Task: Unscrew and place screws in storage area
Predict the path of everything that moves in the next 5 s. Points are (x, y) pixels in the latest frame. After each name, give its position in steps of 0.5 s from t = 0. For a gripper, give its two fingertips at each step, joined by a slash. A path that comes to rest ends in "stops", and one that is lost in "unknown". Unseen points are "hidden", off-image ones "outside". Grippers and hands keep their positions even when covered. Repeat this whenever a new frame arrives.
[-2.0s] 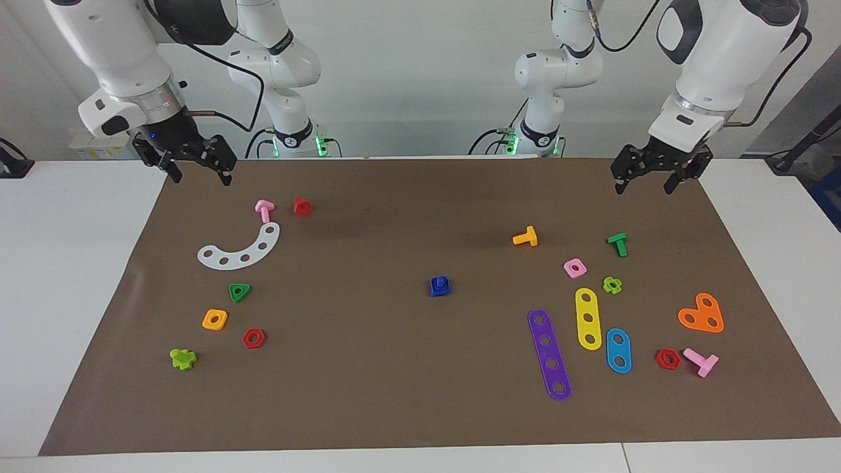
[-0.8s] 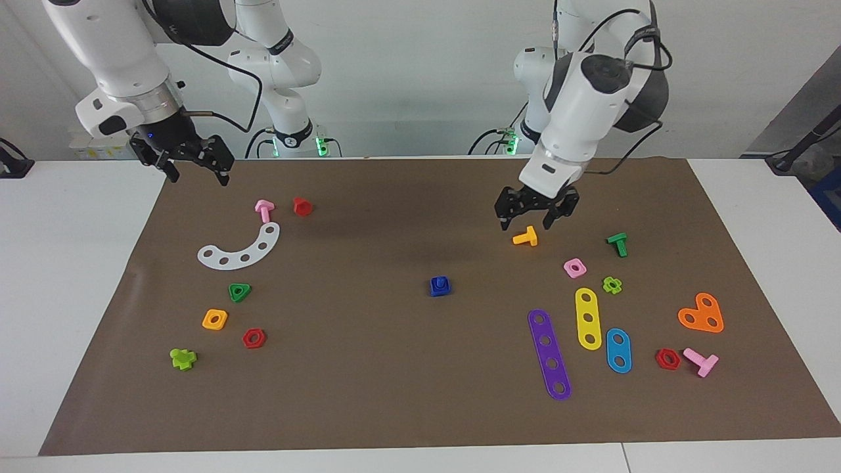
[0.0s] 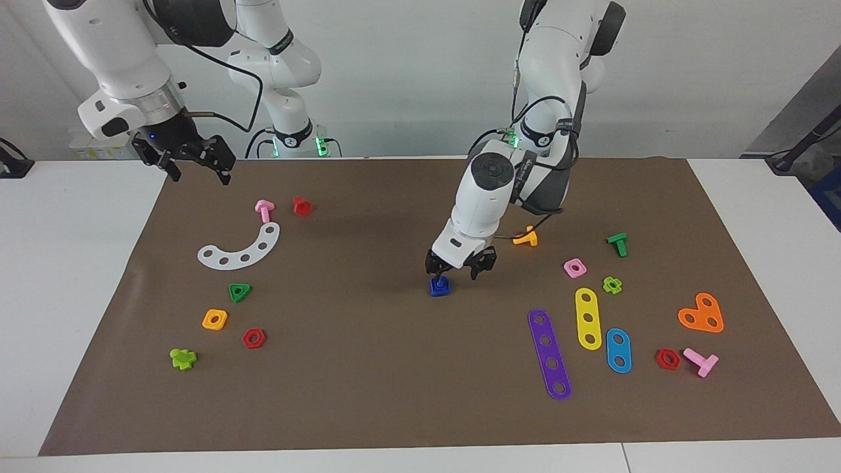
blue square nut: (439, 284) (439, 284) (439, 284) (439, 284) (439, 284) (440, 284) (441, 283) (448, 284) (480, 292) (526, 299) (538, 286)
robot's left gripper: (436, 284)/(469, 282) (432, 286)/(462, 284) (426, 283)/(455, 282) (426, 285)/(454, 284) (428, 287)/(455, 287) (430, 288)/(453, 288) (433, 288)/(452, 287) (435, 287)/(453, 286) (474, 297)/(493, 295) (545, 293)/(564, 294) (540, 276)/(568, 278)
robot's right gripper: (178, 177)/(225, 181) (180, 177)/(226, 180) (180, 177)/(226, 180) (181, 177)/(227, 180) (180, 176)/(226, 179) (179, 176)/(225, 178) (180, 176)/(226, 178) (181, 175)/(226, 177) (179, 177)/(226, 179) (243, 197)/(289, 200) (396, 268)/(435, 269)

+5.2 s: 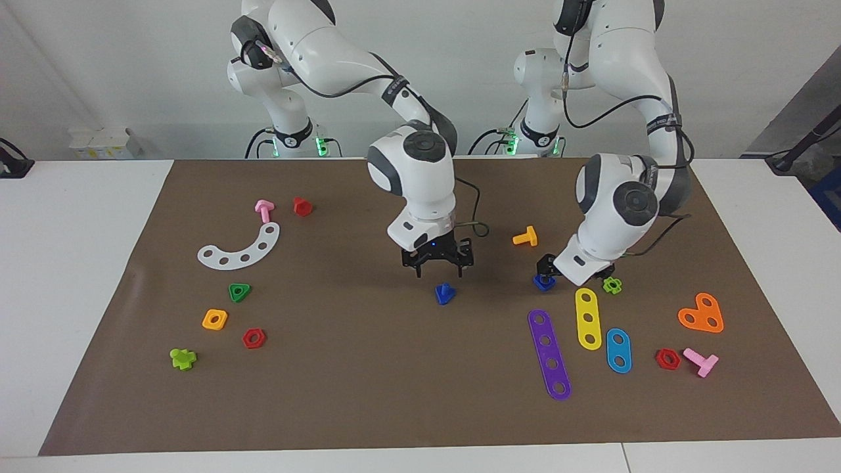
blue triangular-head screw: (444, 293) (444, 293) (444, 293) (444, 293) (444, 293) (434, 295) (355, 299) (276, 301) (266, 296) stops
robot's left gripper: (547, 278)/(584, 279) (627, 247)/(668, 247) (638, 188)/(682, 188) (629, 176)/(675, 176) stops
robot's right gripper: (419, 275)/(456, 275) (430, 292)/(457, 291) (431, 292)/(452, 291) (437, 293)/(454, 292) (438, 293)/(453, 292) (438, 294)/(446, 294) (321, 298)/(330, 298) (261, 299)/(270, 299) (260, 293)/(268, 293) (260, 294)/(270, 293) (208, 276)/(250, 281)

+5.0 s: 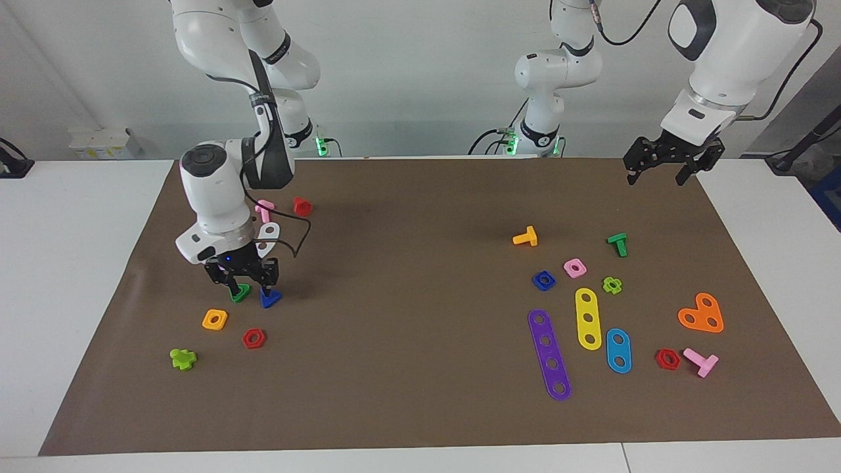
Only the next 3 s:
robot's right gripper: (207, 274)/(249, 279) (174, 199)/(217, 208) (161, 167)/(206, 178) (162, 166)/(207, 176) (159, 164)/(204, 173) (163, 162)/(209, 170) (171, 157)/(218, 164)

